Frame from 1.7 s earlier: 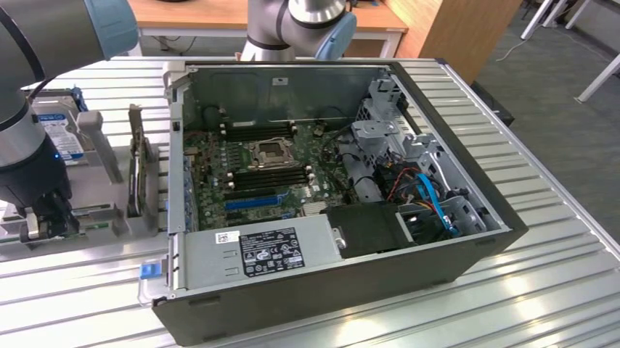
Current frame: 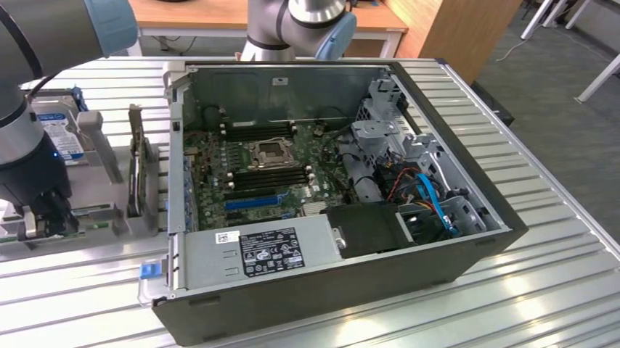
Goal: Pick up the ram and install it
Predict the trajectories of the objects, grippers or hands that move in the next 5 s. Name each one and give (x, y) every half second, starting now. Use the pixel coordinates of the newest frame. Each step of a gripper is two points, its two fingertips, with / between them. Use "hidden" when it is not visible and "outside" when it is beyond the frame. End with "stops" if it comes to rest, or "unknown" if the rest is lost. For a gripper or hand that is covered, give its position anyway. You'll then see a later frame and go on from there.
green RAM stick: (53, 234) (50, 232) (47, 230) (44, 227) (41, 223) (37, 218) (33, 213) (27, 204) (20, 195) (14, 185) (7, 176)
robot gripper: (54, 235)/(55, 230) (51, 232)/(52, 227) (48, 229)/(49, 224) (45, 225)/(46, 220) (41, 220)/(42, 216) (37, 215)/(38, 210) (33, 209)/(34, 204) (27, 200)/(28, 196) (21, 191)/(22, 186) (15, 182)/(16, 177) (9, 173)/(10, 168)

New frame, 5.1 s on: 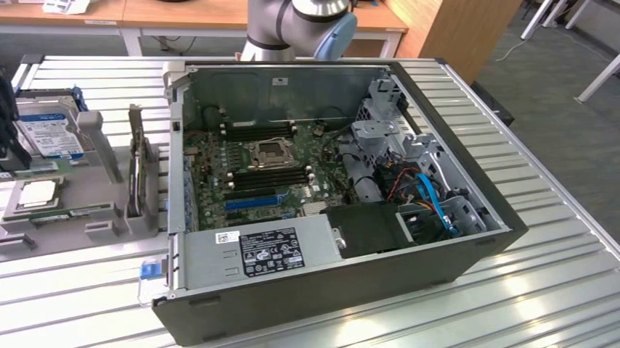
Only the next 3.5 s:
green RAM stick: (6, 174) (5, 167) (4, 159) (3, 154) (3, 151) (3, 150) (8, 150) (12, 150)
robot gripper: (8, 171)/(9, 166) (6, 165)/(7, 160) (4, 158)/(5, 153) (3, 153)/(4, 148) (3, 149)/(4, 144) (3, 148)/(4, 143) (8, 148)/(9, 143) (11, 148)/(12, 143)

